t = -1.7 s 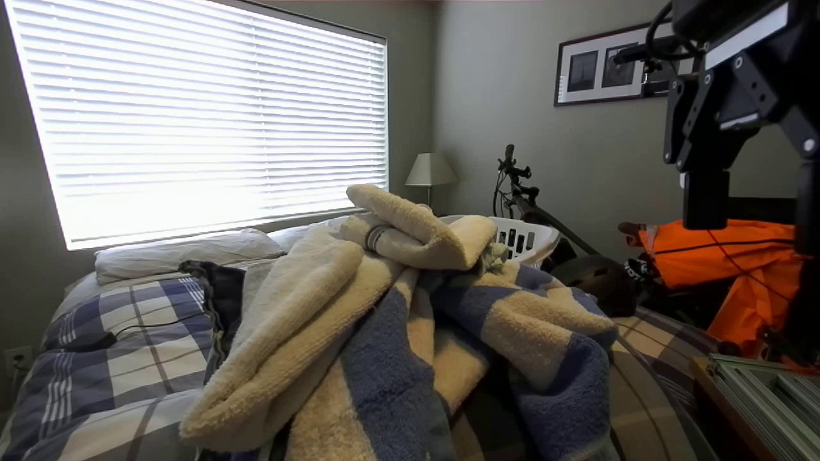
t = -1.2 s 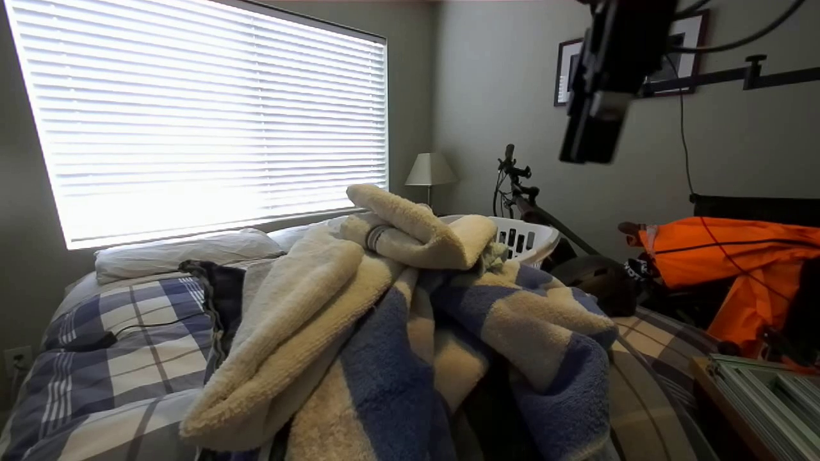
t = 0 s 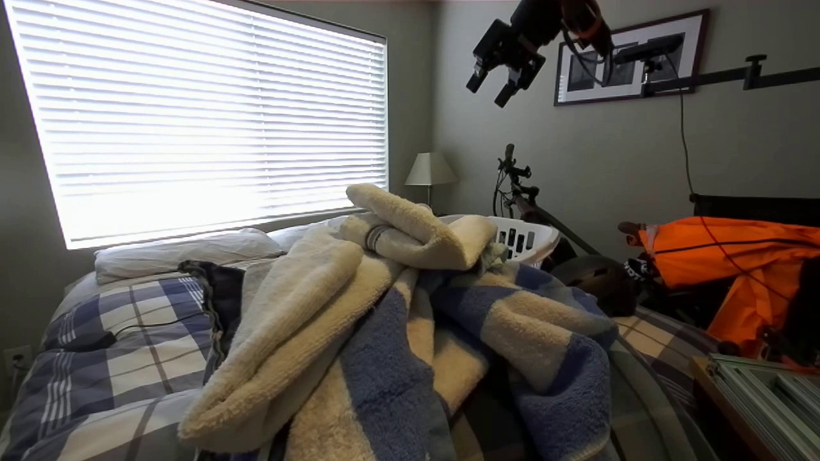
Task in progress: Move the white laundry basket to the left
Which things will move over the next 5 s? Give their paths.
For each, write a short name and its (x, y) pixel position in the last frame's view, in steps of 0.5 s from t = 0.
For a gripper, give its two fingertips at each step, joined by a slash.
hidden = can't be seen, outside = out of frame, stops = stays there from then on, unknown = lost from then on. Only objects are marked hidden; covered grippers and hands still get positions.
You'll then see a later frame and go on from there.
gripper: (498, 105)/(471, 92) (498, 165)/(470, 156) (496, 163)/(467, 154) (511, 143)/(483, 127) (536, 163)/(508, 146) (539, 183)/(512, 167) (547, 193)/(520, 177) (575, 217)/(546, 206) (580, 228)/(550, 220) (573, 236)/(543, 230) (563, 244)/(544, 240)

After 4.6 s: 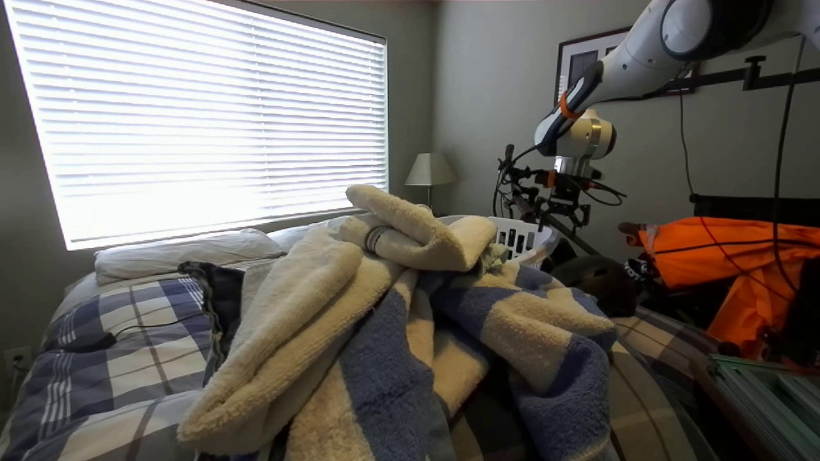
white laundry basket: (448, 265) (448, 265) (444, 264) (438, 262) (428, 260) (424, 262) (427, 267) (431, 272) (428, 273) stops
gripper: (572, 238)/(542, 232) (561, 245)/(545, 242) (554, 245)/(546, 243) (524, 232)/(524, 232) (511, 226)/(511, 226) (512, 229)/(512, 229) (518, 242)/(518, 242) (525, 256)/(525, 256) (516, 259)/(516, 259) (511, 263)/(511, 263) (513, 267)/(513, 267)

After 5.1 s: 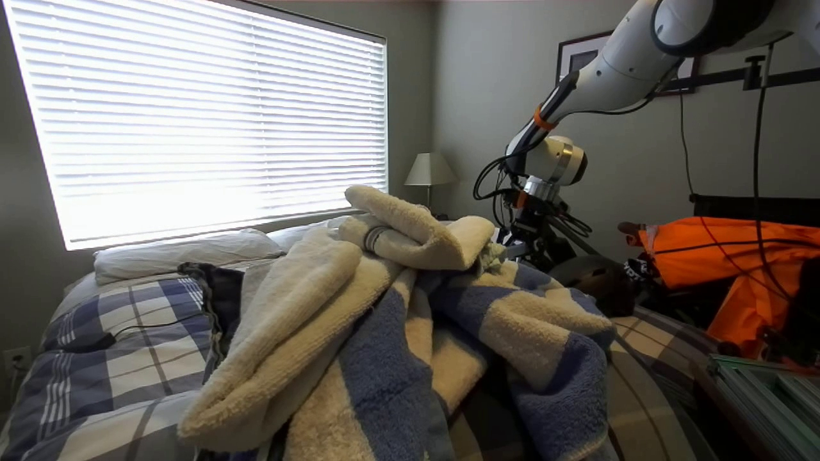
white laundry basket: (424, 277) (422, 277) (410, 278) (397, 279) (382, 281) (368, 284) (364, 284) (364, 284) (359, 285) (340, 288) (324, 292)
gripper: (513, 267)/(513, 267) (513, 266)/(513, 266) (501, 261)/(501, 261) (487, 264)/(487, 264) (475, 267)/(475, 267) (464, 271)/(464, 271) (460, 267)/(460, 267) (460, 267)/(460, 267) (457, 266)/(457, 266) (439, 272)/(439, 272) (422, 278)/(422, 278)

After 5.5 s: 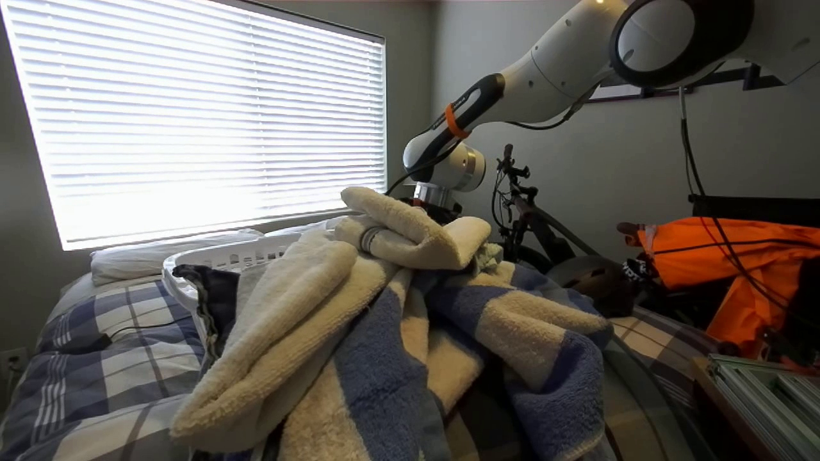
white laundry basket: (310, 296) (307, 296) (304, 297) (301, 301) (298, 304) stops
pile of cream and blue towels: (393, 347) (393, 347) (392, 347) (393, 351) (394, 355) (395, 359) (397, 361) (398, 363) (399, 365) (396, 361) (392, 359)
gripper: (415, 281)/(415, 281) (428, 294)/(415, 293) (435, 295)/(404, 296) (423, 280)/(389, 281) (412, 271)/(378, 269) (400, 283)/(364, 278) (392, 275)/(355, 267) (391, 257)/(356, 246) (391, 257)/(356, 245) (411, 249)/(375, 241) (456, 205)/(420, 210)

